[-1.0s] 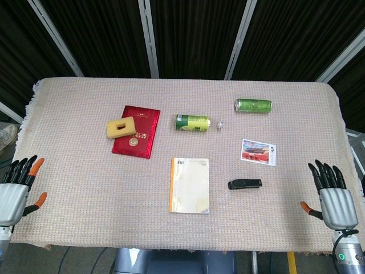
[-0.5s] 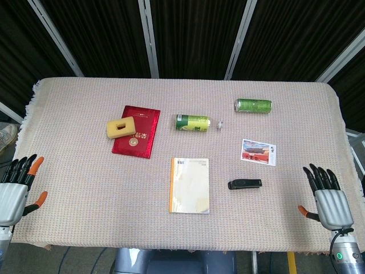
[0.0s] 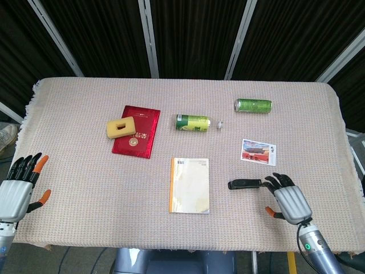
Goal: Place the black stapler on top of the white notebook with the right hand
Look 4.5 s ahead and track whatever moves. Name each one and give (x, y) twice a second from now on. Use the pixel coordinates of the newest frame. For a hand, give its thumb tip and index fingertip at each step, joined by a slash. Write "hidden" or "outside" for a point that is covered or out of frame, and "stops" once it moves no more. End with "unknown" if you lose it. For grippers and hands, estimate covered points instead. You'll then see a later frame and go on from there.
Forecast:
black stapler: (245, 184) (245, 184) (245, 184) (245, 185) (240, 187) (218, 196) (193, 202) (185, 197) (188, 192) (188, 192)
left robot hand: (50, 190)/(47, 156) (46, 188)/(42, 154) (45, 188)/(42, 154) (45, 188)/(41, 154) (48, 190)/(45, 156) (48, 192)/(46, 157) (44, 190)/(41, 155) (42, 188)/(38, 153) stops
right robot hand: (266, 208)/(262, 184) (250, 199)/(244, 176) (242, 196)/(237, 176) (242, 192)/(240, 180) (236, 194)/(234, 182) (216, 203)/(211, 190) (190, 209)/(184, 195) (183, 204)/(175, 189) (188, 197)/(178, 176) (192, 195)/(178, 166)

